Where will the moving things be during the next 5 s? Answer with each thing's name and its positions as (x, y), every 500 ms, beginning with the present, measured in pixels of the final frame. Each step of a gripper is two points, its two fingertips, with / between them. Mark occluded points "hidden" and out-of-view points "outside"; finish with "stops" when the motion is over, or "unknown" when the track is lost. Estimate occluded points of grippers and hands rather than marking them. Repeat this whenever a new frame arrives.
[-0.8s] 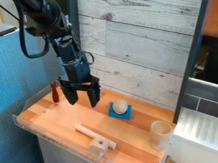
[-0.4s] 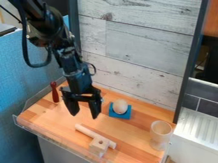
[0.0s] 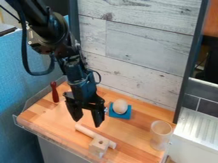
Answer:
wooden block with hole: (99, 145) (99, 145) (99, 145) (99, 145) (99, 145) (99, 144) (101, 144) (109, 140) (122, 131) (130, 127) (134, 126)
translucent plastic cup: (160, 135) (160, 135) (160, 135) (160, 135) (160, 135) (160, 135) (160, 135) (160, 135) (160, 135) (161, 133) (163, 131)
black robot gripper: (77, 121)/(97, 127) (80, 127)/(101, 134) (84, 132)/(104, 142) (86, 136)/(106, 146) (88, 138)/(109, 148) (90, 141)/(109, 150) (93, 143)/(109, 152) (101, 139)/(117, 147) (113, 131)/(129, 139) (121, 126)/(138, 133) (125, 123)/(142, 131)

